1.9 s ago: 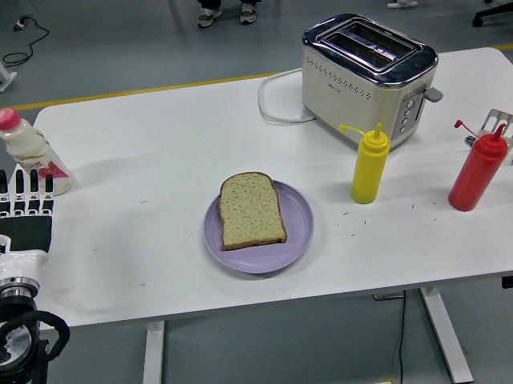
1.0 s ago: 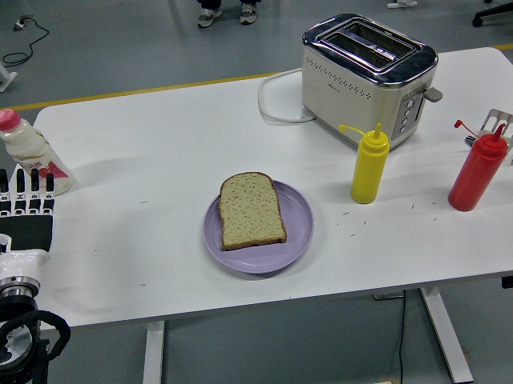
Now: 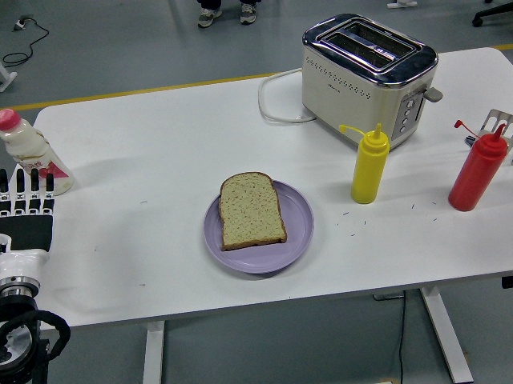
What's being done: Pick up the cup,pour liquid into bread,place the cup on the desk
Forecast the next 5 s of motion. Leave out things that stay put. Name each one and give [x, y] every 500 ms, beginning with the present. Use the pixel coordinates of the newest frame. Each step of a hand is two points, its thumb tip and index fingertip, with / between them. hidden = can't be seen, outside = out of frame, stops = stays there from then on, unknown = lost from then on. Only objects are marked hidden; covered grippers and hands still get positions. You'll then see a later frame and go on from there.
right robot hand: outside outside outside [502, 134]/[483, 125] [474, 154]/[453, 159] [456, 171]/[433, 177] [451, 174]/[426, 176] [445, 174]/[423, 170] [440, 206]/[419, 178] [410, 211]/[418, 173] [401, 212]/[414, 164]

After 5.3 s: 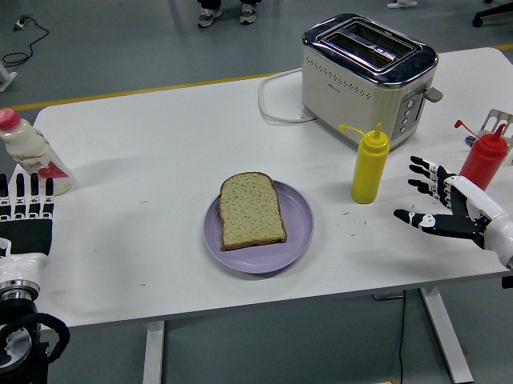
right robot hand: [395, 213]/[412, 158] [385, 203]/[404, 147] [374, 194]/[395, 136] [375, 190]/[399, 134] [380, 188]/[406, 134] [378, 185]/[404, 134] [372, 183]/[398, 134] [364, 181]/[391, 134] [359, 177]/[387, 131] [354, 173]/[383, 129] [349, 171]/[377, 128]

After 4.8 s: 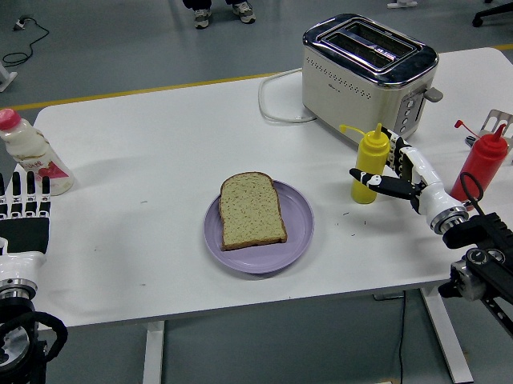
yellow squeeze bottle: [370, 166] [370, 166] [369, 166] [368, 166] [368, 166] [372, 163] [380, 163] [384, 161] [381, 151] [374, 131] [341, 142]
right robot hand: [351, 171]/[380, 128] [345, 171]/[373, 128] [340, 169]/[365, 129] [336, 167]/[356, 132] [338, 163]/[351, 138] [344, 158]/[353, 144] [349, 157]/[358, 147] [351, 153]/[360, 145] [349, 142]/[356, 135] [338, 126]/[343, 119] [308, 146]/[309, 138]

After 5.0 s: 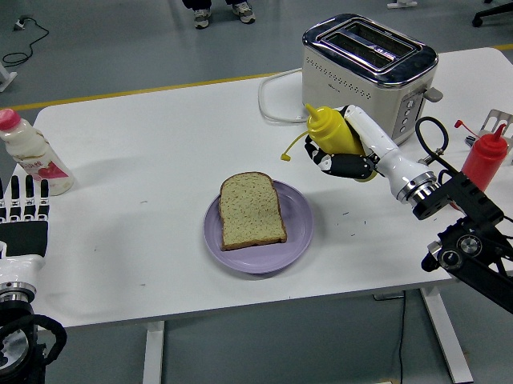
yellow squeeze bottle: [341, 142] [311, 152] [309, 145] [305, 138] [295, 155] [301, 134] [301, 132] [296, 142] [301, 139] [319, 120] [352, 110]
right robot hand: [308, 146]/[309, 138] [295, 168]/[297, 156] [298, 165]/[291, 153] [295, 159]/[283, 147] [283, 178]/[273, 165] [290, 158]/[278, 144] [289, 155]/[278, 142] [286, 165]/[274, 152] [285, 158]/[276, 145] [285, 130]/[285, 118] [311, 106]/[314, 98]

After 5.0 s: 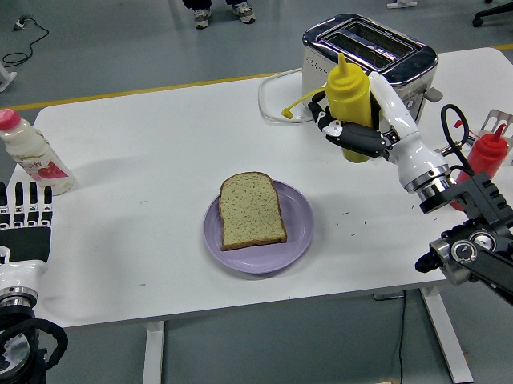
yellow squeeze bottle: [352, 110] [356, 134] [370, 148] [382, 156] [383, 173] [383, 181] [385, 185] [384, 188] [383, 189] [385, 192] [380, 197]
right robot hand: [311, 106]/[314, 98] [319, 123]/[323, 118] [336, 137]/[339, 131] [353, 140]/[357, 134] [356, 157]/[359, 152] [356, 165]/[360, 160] [358, 168]/[362, 163] [358, 170]/[362, 166] [358, 170]/[363, 156] [358, 174]/[372, 146] [350, 186]/[372, 144]

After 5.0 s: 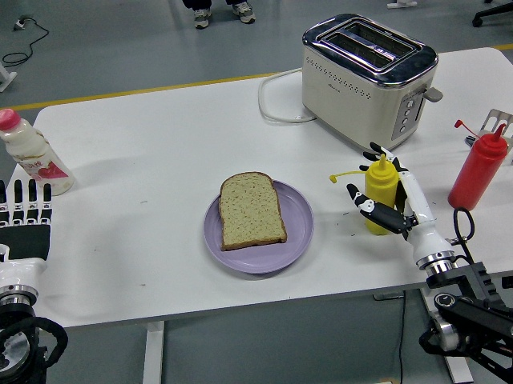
right robot hand: [350, 186]/[372, 144] [351, 193]/[382, 143] [356, 196]/[387, 144] [355, 200]/[386, 146] [358, 198]/[389, 145] [361, 200]/[393, 144] [368, 206]/[401, 148] [376, 215]/[411, 155] [384, 225]/[419, 163] [394, 226]/[430, 164] [401, 231]/[439, 167]

